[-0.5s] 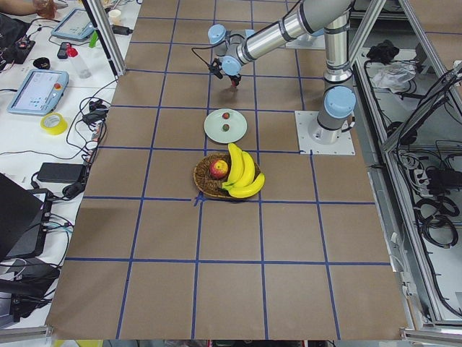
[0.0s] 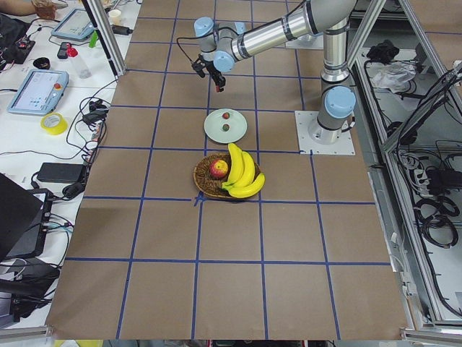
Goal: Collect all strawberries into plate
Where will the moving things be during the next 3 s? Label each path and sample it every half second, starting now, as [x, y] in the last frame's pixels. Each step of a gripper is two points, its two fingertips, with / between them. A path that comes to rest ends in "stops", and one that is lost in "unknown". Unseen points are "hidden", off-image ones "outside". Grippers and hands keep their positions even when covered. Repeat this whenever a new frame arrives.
red strawberry: [220, 89] [221, 100] [222, 111] [223, 119] stops
robot's left gripper: [221, 92]/[218, 89] [218, 109]/[216, 105] [224, 120]/[222, 116] [217, 116]/[212, 107] [212, 93]/[206, 80] [218, 75]/[216, 61] [222, 62]/[222, 48]

